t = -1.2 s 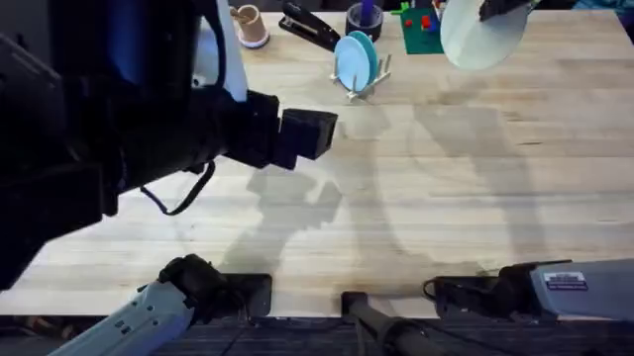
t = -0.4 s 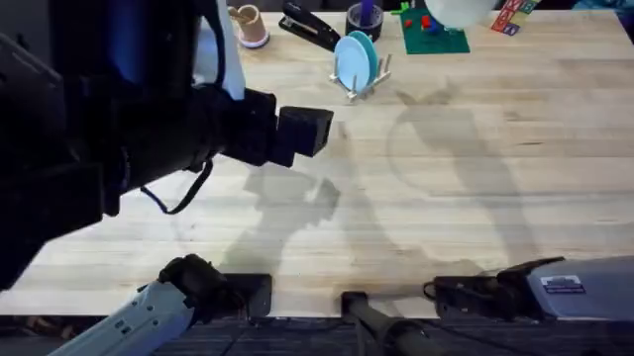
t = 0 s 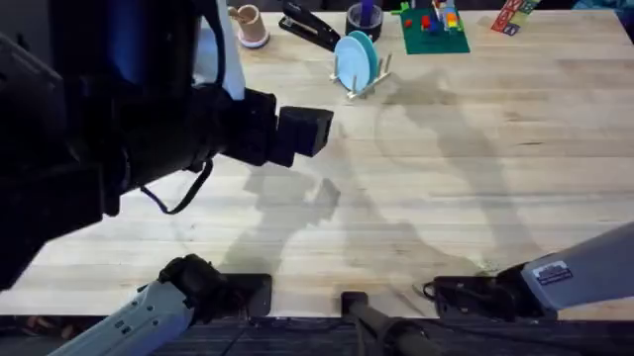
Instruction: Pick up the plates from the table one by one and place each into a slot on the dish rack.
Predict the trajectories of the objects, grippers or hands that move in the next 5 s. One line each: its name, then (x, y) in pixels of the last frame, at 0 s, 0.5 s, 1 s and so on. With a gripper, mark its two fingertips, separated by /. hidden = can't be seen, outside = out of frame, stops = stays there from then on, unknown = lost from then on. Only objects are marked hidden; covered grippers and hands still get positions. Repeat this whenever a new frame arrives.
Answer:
pale green plate: hidden (417, 0) (402, 0) (390, 7) (390, 7) (390, 1) (385, 15) (380, 29) (375, 43) (374, 45) (369, 50)
robot's right gripper: outside outside outside outside outside outside (386, 6)/(386, 6) (382, 20)/(382, 20) (378, 34)/(378, 34) stops

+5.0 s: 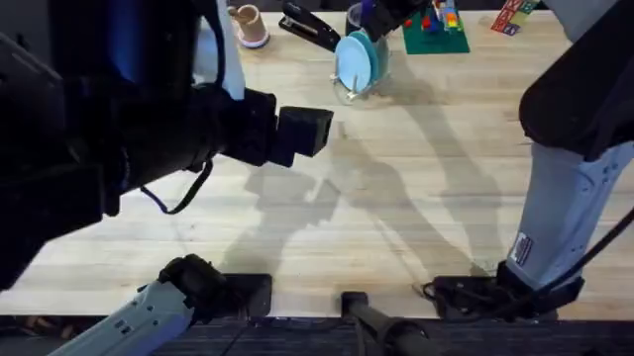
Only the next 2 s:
robot's right gripper: (376, 37)/(380, 34) (376, 38)/(381, 34) (387, 7)/outside outside (439, 19)/outside

